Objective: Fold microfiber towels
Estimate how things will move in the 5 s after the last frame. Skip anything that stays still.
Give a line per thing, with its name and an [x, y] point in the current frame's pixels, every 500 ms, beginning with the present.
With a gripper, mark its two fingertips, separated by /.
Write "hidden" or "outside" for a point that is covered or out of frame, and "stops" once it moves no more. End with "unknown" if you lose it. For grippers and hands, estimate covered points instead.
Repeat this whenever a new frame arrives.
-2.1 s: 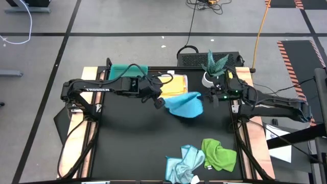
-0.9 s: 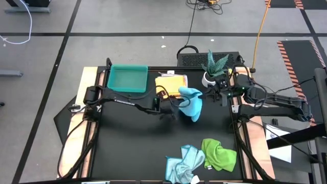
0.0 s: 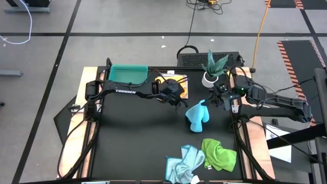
bright blue towel: [197, 116] [197, 104] [197, 94] [199, 99] [197, 96] [199, 98] [199, 98] [199, 98] [196, 96] [198, 99] [194, 100]
robot's left gripper: [187, 104]/[188, 106] [189, 110]/[189, 113] [181, 98]/[183, 101] [183, 103]/[185, 106] [183, 98]/[184, 102] [184, 103]/[185, 107] [183, 101]/[185, 105] [182, 97]/[186, 105] [182, 94]/[186, 103] [184, 91]/[188, 99] [187, 94]/[187, 95]
robot's right gripper: [202, 103]/[202, 103] [201, 89]/[201, 89] [206, 81]/[206, 81] stops

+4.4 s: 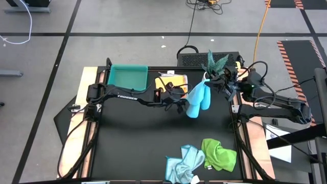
bright blue towel: [198, 99] [195, 100] [192, 100] [186, 100] [182, 99] [181, 96] [178, 91] [176, 94] [164, 91] [157, 95] [161, 107]
robot's left gripper: [183, 91]/[188, 99] [187, 93]/[188, 96] [180, 91]/[180, 91] [168, 82]/[168, 82] [167, 81]/[167, 81] [167, 81]/[167, 81] [151, 70]/[151, 70] [144, 80]/[144, 80] [130, 73]/[130, 73] [130, 85]/[130, 85] [138, 119]/[138, 119]
robot's right gripper: [205, 81]/[205, 81] [205, 82]/[205, 82] [201, 85]/[201, 85] [197, 90]/[197, 90] [197, 94]/[198, 94] [197, 96]/[197, 95] [201, 78]/[201, 78] [196, 88]/[196, 88] [183, 81]/[183, 81] [179, 92]/[179, 92] [186, 124]/[186, 124]

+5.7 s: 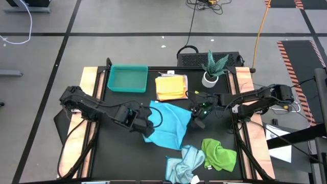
bright blue towel: [167, 125] [166, 126] [166, 126] [169, 124] [173, 122] [173, 122] [173, 122] [169, 121] [165, 121] stops
robot's left gripper: [145, 116]/[148, 120] [147, 102]/[151, 105] [147, 97]/[150, 101] [147, 97]/[150, 101] [148, 100]/[152, 104] [150, 103]/[153, 106] [151, 109]/[152, 109] [149, 103]/[149, 103] [151, 107]/[151, 107] [151, 106]/[151, 106] [148, 107]/[149, 107]
robot's right gripper: [187, 129]/[187, 127] [184, 117]/[184, 117] [187, 119]/[187, 119] [190, 107]/[190, 107] [191, 107]/[191, 107] [191, 107]/[191, 107] [189, 105]/[189, 105] [190, 110]/[190, 110] [190, 130]/[190, 130] [189, 139]/[189, 139] [178, 144]/[180, 144]

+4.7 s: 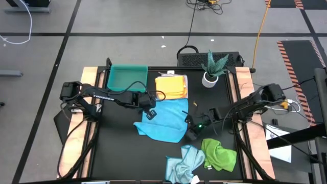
bright blue towel: [163, 121] [163, 121] [163, 121] [163, 120] [163, 120] [163, 120] [162, 117] [160, 115] [163, 113] [160, 111] [165, 108]
robot's left gripper: [150, 106]/[150, 106] [148, 107]/[148, 108] [148, 107]/[148, 108] [148, 107]/[149, 107] [148, 107]/[149, 107] [148, 107]/[149, 107] [149, 109]/[149, 110] [152, 112]/[152, 113] [153, 113]/[154, 114] [161, 111]/[161, 112] [169, 108]/[169, 109]
robot's right gripper: [184, 140]/[184, 139] [175, 143]/[178, 143] [181, 142]/[183, 142] [176, 135]/[179, 135] [174, 132]/[176, 132] [173, 131]/[173, 131] [170, 125]/[170, 125] [175, 107]/[175, 107] [179, 106]/[179, 106] [172, 109]/[172, 109] [172, 97]/[172, 97]

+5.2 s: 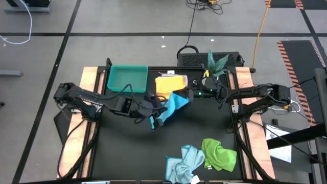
robot's left gripper: [168, 108]/[168, 109] [171, 110]/[171, 111] [177, 110]/[178, 111] [165, 98]/[165, 98] [162, 97]/[163, 98] [169, 112]/[170, 112] [168, 111]/[171, 114] [170, 110]/[172, 113] [170, 105]/[172, 108] [170, 100]/[172, 102] [163, 92]/[165, 95]
robot's right gripper: [173, 92]/[173, 92] [174, 88]/[174, 88] [175, 85]/[175, 85] [174, 91]/[174, 91] [174, 92]/[174, 92] [174, 91]/[174, 91] [174, 91]/[174, 91] [175, 83]/[175, 83] [175, 86]/[175, 86] [174, 95]/[174, 95] [175, 100]/[175, 100]

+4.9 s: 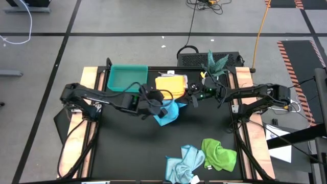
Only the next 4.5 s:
bright blue towel: [167, 110] [167, 110] [167, 110] [166, 110] [165, 108] [151, 100] [152, 104] [153, 104] [154, 103] [156, 101]
pale blue towel: [184, 165] [184, 165] [184, 165] [184, 165] [184, 165] [184, 165] [184, 165] [189, 157] [195, 150] [199, 145]
green towel: [219, 155] [219, 155] [219, 155] [219, 155] [219, 155] [219, 155] [219, 155] [222, 154] [226, 152] [228, 151]
robot's left gripper: [163, 93]/[165, 96] [169, 98]/[171, 101] [173, 99]/[174, 101] [175, 98]/[176, 100] [163, 99]/[163, 99] [149, 88]/[149, 88] [150, 90]/[150, 90] [151, 94]/[151, 94] [152, 97]/[152, 98] [153, 86]/[153, 86]
robot's right gripper: [175, 100]/[175, 100] [174, 98]/[174, 98] [174, 98]/[174, 98] [175, 97]/[175, 97] [175, 99]/[175, 99] [189, 134]/[189, 134] [188, 149]/[188, 149] [200, 148]/[200, 148] [196, 131]/[196, 131] [175, 120]/[176, 117]

